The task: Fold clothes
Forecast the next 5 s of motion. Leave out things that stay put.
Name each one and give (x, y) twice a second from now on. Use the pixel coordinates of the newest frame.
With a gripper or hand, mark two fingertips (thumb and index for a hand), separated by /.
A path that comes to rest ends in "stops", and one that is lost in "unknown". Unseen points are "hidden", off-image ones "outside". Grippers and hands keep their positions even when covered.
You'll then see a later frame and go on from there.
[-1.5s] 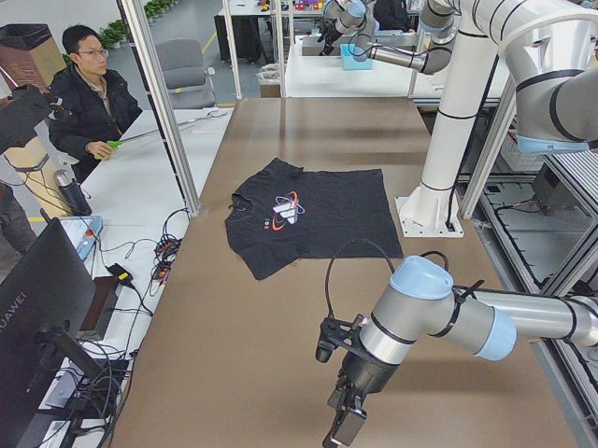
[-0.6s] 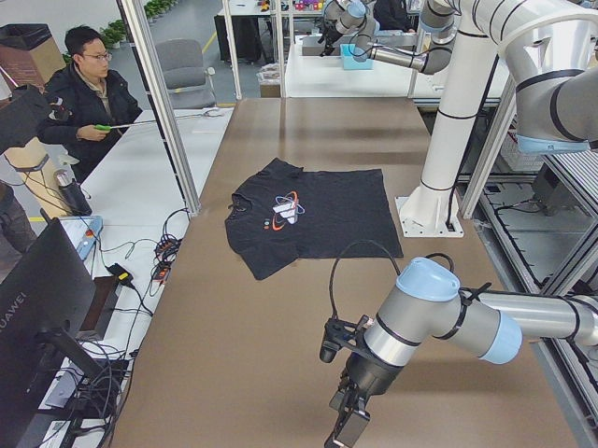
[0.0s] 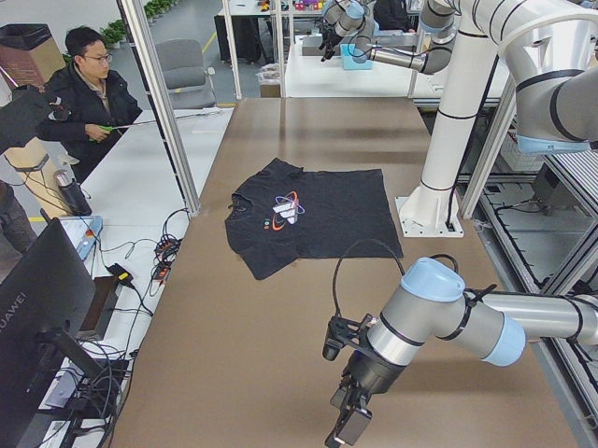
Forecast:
green-handled reacher tool: (155, 121) (157, 126) (159, 131) stops
left gripper: (320, 61)/(323, 61) (305, 87)/(307, 88) (289, 114)/(291, 115) (279, 136)/(281, 137) (279, 150)/(281, 152) (278, 154)/(280, 156) (277, 157)/(279, 158) (276, 160)/(278, 161) (276, 157)/(278, 158) (275, 158)/(277, 159) (274, 166)/(277, 167)
right gripper: (328, 441)/(335, 446) (325, 435)/(332, 442) (322, 429)/(330, 435) (319, 427)/(326, 433) (316, 432)/(323, 438) (316, 431)/(322, 437) (316, 430)/(322, 435) (316, 429)/(322, 434) (314, 424)/(321, 430) (312, 422)/(318, 428) (309, 421)/(315, 426)
hand on the left: (106, 129)/(110, 133) (111, 136)/(116, 140) (117, 143)/(121, 147) (120, 148)/(124, 153) (118, 150)/(122, 156) (123, 143)/(126, 148) (128, 135)/(131, 140) (133, 127)/(137, 132) stops

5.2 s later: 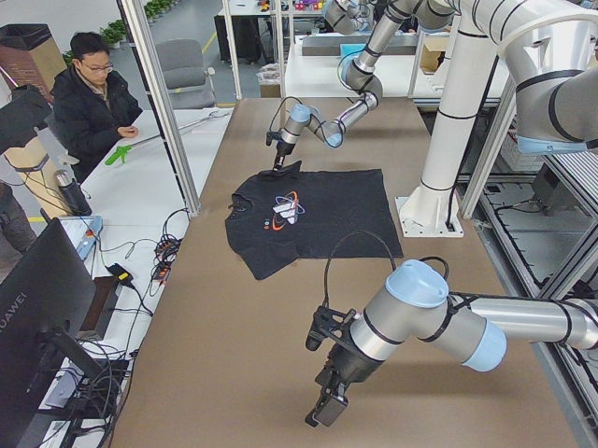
left gripper: (274, 171)/(277, 172) (277, 173)/(280, 174) (280, 176)/(283, 177) (284, 178)/(287, 179) (281, 181)/(284, 182) (279, 183)/(282, 184) (278, 185)/(281, 187) (278, 188)/(281, 190) (282, 185)/(285, 188) (291, 184)/(293, 187) (300, 183)/(303, 186)
hand on the left: (132, 129)/(136, 133) (119, 116)/(124, 116) (107, 103)/(111, 100) (95, 90)/(98, 84) (106, 99)/(112, 96) (113, 109)/(119, 109) (115, 123)/(119, 125) (118, 136)/(121, 139) outside outside outside

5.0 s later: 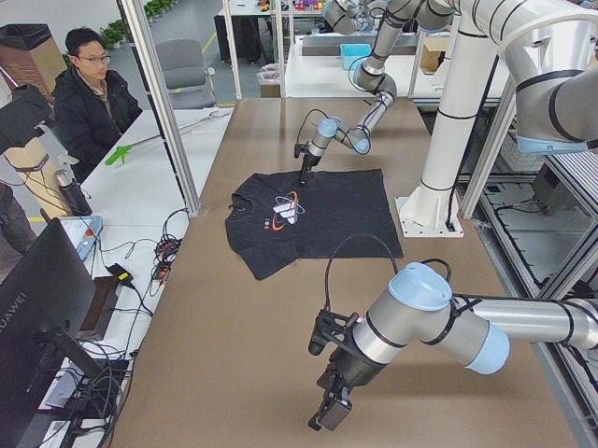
left gripper: (300, 183)/(303, 186) (311, 179)/(313, 182) (318, 176)/(321, 179) (320, 174)/(323, 177) stops
right gripper: (310, 424)/(317, 429) (310, 420)/(317, 426) (302, 400)/(308, 405) (276, 346)/(281, 350) (250, 291)/(254, 295) (248, 284)/(251, 287) (247, 279)/(251, 283) (250, 280)/(253, 282) (253, 280)/(256, 282) (253, 277)/(256, 279) (252, 274)/(255, 276)

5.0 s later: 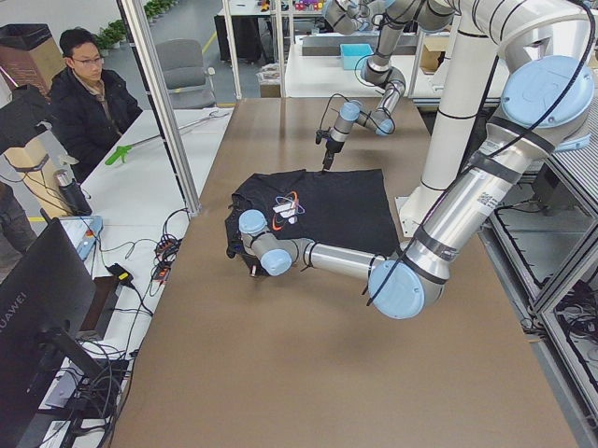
left gripper: (321, 172)/(324, 175) (322, 172)/(325, 175) (322, 172)/(325, 175) (322, 173)/(325, 175) (322, 173)/(325, 176) (322, 174)/(325, 176) (322, 174)/(325, 177) (322, 174)/(325, 177) (323, 175)/(326, 177) (325, 174)/(328, 177) (333, 171)/(336, 174)
right gripper: (252, 274)/(255, 276) (256, 258)/(259, 260) (260, 242)/(263, 244) (264, 227)/(267, 228) (269, 224)/(272, 226) (272, 222)/(275, 224) (270, 220)/(274, 222) (268, 217)/(272, 220) (266, 215)/(270, 218) (266, 215)/(270, 218) (285, 218)/(290, 222)

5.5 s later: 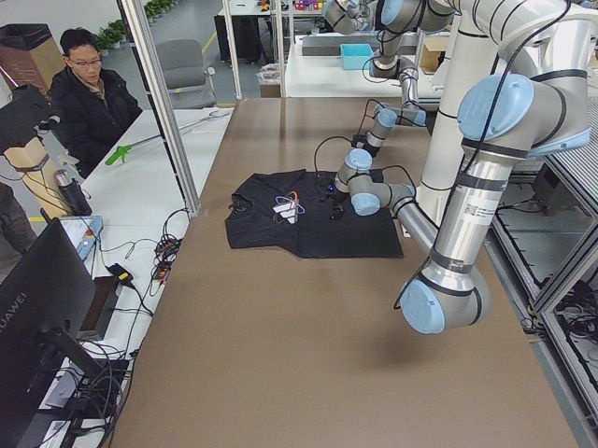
left gripper: (357, 171)/(360, 174) (373, 172)/(376, 174) (378, 173)/(381, 176) (380, 172)/(383, 174) (384, 169)/(386, 170) (386, 169)/(388, 170) (389, 169)/(390, 170) (390, 169)/(392, 170) (390, 168)/(392, 169) (389, 167)/(391, 168) (388, 163)/(390, 164)
right gripper: (331, 217)/(335, 220) (335, 218)/(339, 221) (337, 218)/(341, 221) (340, 221)/(344, 224) (344, 226)/(348, 228) (367, 239)/(371, 242) (392, 253)/(395, 255) (403, 260)/(406, 261) (403, 260)/(406, 261) (403, 259)/(405, 260) (403, 249)/(405, 250)

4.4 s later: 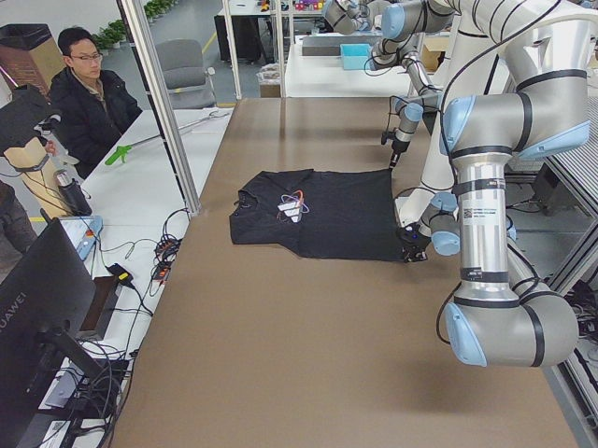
black printed T-shirt: (320, 213) (319, 211) (318, 209) (308, 208) (299, 207) (290, 205) (284, 205) (280, 206) stops
left gripper: (390, 168)/(392, 169) (389, 164)/(391, 165) (386, 160)/(388, 161) (362, 152)/(364, 153) (339, 144)/(341, 144) (316, 135)/(318, 136) (293, 136)/(295, 137) (275, 139)/(277, 140) (268, 146)/(270, 146) (261, 152)/(263, 153) (260, 154)/(261, 155)
right gripper: (404, 260)/(406, 261) (403, 251)/(405, 252) (399, 241)/(402, 243) (372, 238)/(375, 240) (344, 235)/(347, 237) (317, 231)/(320, 233) (300, 227)/(302, 229) (282, 225)/(285, 227) (266, 230)/(269, 232) (249, 234)/(252, 236) (243, 243)/(246, 245)

